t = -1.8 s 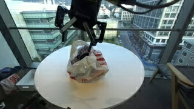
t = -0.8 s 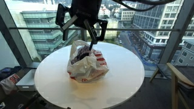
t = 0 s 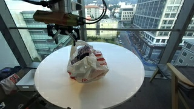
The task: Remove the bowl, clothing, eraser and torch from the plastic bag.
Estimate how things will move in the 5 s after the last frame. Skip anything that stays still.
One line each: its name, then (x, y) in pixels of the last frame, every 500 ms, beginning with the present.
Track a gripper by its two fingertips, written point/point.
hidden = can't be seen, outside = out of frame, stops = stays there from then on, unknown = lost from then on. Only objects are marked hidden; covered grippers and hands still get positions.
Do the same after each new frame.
black bowl: (83, 61) (83, 61) (83, 61) (83, 61) (83, 61) (77, 56) (67, 46) (50, 49) (47, 56) (59, 60) (64, 64)
gripper: (75, 46)/(58, 44) (74, 47)/(61, 48) (81, 55)/(70, 57) (87, 61)/(78, 63) (82, 64)/(79, 64) (71, 55)/(71, 55) (58, 39)/(57, 38) (34, 40)/(33, 40) (33, 58)/(32, 58) (50, 64)/(50, 64) (56, 68)/(54, 69)

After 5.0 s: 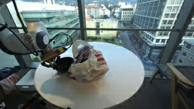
black bowl: (64, 64) (56, 67) stops
purple checked clothing: (83, 55) (83, 56) (82, 56) (82, 56) (82, 56) (82, 56) (82, 56) (82, 58) (82, 58) (81, 55) (72, 51)
gripper: (56, 68)/(54, 69) (47, 56)/(37, 59) (54, 44)/(41, 47) (62, 42)/(51, 44) (77, 45)/(67, 46) (84, 49)/(76, 48) (90, 52)/(82, 52) (90, 55)/(85, 55) (89, 55)/(88, 55) (85, 52)/(84, 52) (70, 44)/(69, 44)

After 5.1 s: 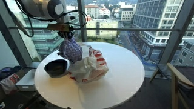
purple checked clothing: (71, 51) (60, 41) (55, 42) (57, 46) (60, 49) (62, 52) stops
gripper: (69, 42)/(68, 42) (57, 25)/(55, 25) (51, 26)/(49, 27) (64, 31)/(63, 32) (62, 42)/(61, 43) (64, 42)/(60, 45) (64, 33)/(56, 38) (75, 33)/(67, 36) (85, 43)/(76, 46) (88, 55)/(79, 57) (86, 63)/(77, 63)

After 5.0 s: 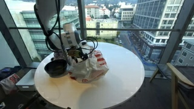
dark block eraser: hidden hidden hidden hidden hidden (55, 41) (57, 48) (60, 54) (58, 59) stops
gripper: (86, 63)/(77, 63) (86, 64)/(78, 62) (85, 64)/(80, 62) (84, 61)/(79, 60) (80, 48)/(74, 49) (63, 37)/(56, 39) (61, 47)/(56, 49) (62, 53)/(57, 56) (61, 50)/(55, 56) (65, 44)/(58, 49) (77, 43)/(68, 45)

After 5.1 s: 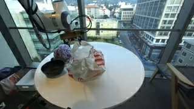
small torch: hidden hidden hidden hidden hidden hidden hidden hidden (65, 44) (55, 48) (54, 55)
gripper: (80, 44)/(70, 47) (85, 55)/(76, 55) (81, 60)/(73, 56) (87, 66)/(79, 62) (90, 68)/(83, 64) (92, 68)/(86, 66) (91, 67)/(89, 66) (81, 57)/(79, 56) (67, 40)/(64, 40) (55, 46)/(52, 46) (55, 55)/(51, 56)

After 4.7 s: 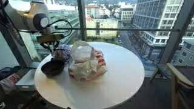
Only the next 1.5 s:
small torch: (53, 53) (54, 58) (54, 65) (54, 68)
gripper: (55, 51)/(51, 51) (54, 57)/(51, 59) (56, 60)/(52, 62) (59, 56)/(50, 61)

